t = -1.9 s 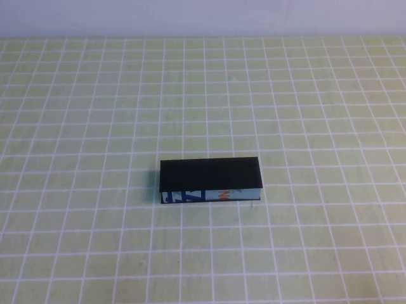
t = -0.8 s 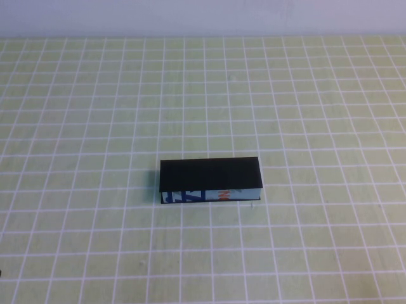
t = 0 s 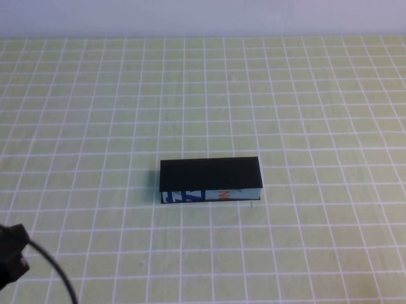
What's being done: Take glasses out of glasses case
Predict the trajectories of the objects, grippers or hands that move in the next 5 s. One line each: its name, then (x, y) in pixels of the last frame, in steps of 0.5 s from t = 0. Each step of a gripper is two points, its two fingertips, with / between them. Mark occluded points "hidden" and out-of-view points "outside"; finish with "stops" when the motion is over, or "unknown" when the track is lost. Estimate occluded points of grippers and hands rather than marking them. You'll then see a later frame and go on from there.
robot's left gripper: (18, 235)/(18, 235) (92, 153)/(92, 153) (164, 130)/(164, 130) (173, 155)/(173, 155) (174, 157)/(174, 157) stops
robot's right gripper: outside outside outside outside outside outside (270, 188)/(270, 188) (213, 202)/(213, 202) (205, 197)/(208, 179) stops

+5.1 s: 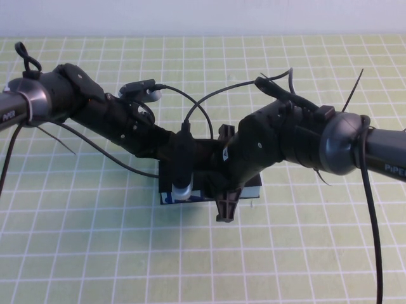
black glasses case with blue printed sides: (209, 179) (212, 174) (216, 175) (214, 173) (214, 173) (214, 174) (214, 174) (215, 166) (216, 161) stops
robot's left gripper: (176, 159)/(176, 159) (178, 155)/(178, 155) (156, 110)/(156, 110) (176, 164)/(176, 164) (179, 168)/(179, 168) (179, 168)/(179, 168) (179, 168)/(179, 168) (180, 170)/(180, 170) (181, 171)/(181, 171) (181, 171)/(181, 171) (182, 168)/(182, 168)
robot's right gripper: (207, 196)/(208, 180) (214, 179)/(214, 176) (213, 150)/(213, 150) (211, 147)/(211, 146) (211, 145)/(211, 145) (189, 149)/(193, 143) (212, 192)/(212, 192) (227, 152)/(227, 152) (225, 132)/(225, 132) (226, 145)/(226, 145) (227, 144)/(227, 144)

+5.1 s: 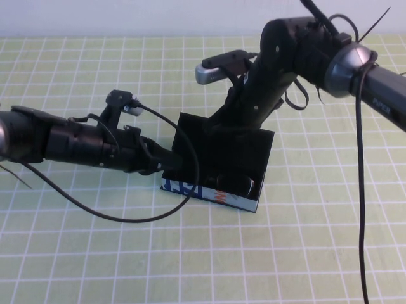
black-framed glasses: (217, 179) (217, 179) (217, 179) (217, 179) (217, 179) (218, 178) (219, 175) (219, 171) (222, 151) (231, 108) (338, 127)
robot's left gripper: (181, 162)/(181, 162) (170, 148)/(170, 148) (170, 148)/(170, 148) (170, 148)/(170, 148) (170, 148)/(170, 148) (170, 148)/(170, 148) (170, 149)/(170, 149) (170, 149)/(170, 149) (172, 149)/(172, 149) (171, 112)/(171, 112) (165, 110)/(165, 110)
robot's right gripper: (225, 139)/(225, 139) (200, 149)/(202, 147) (211, 172)/(216, 163) (211, 181)/(216, 166) (209, 180)/(215, 165) (210, 180)/(216, 165) (211, 179)/(215, 166) (213, 179)/(216, 170) (215, 167)/(216, 166) (228, 104)/(229, 103) (333, 119)/(335, 119)

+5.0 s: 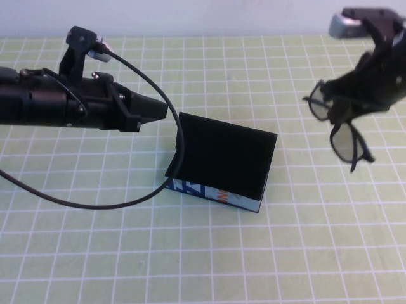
black-framed glasses: (338, 127) (317, 181) (311, 184) stops
robot's left gripper: (165, 110)/(165, 110) (165, 111)/(165, 111) (161, 107)/(161, 107) (149, 102)/(149, 102) (76, 148)/(76, 148) outside outside stops
robot's right gripper: (333, 119)/(335, 119) (310, 173)/(314, 173) (311, 162)/(324, 164) (403, 183)/outside outside outside outside outside outside outside outside

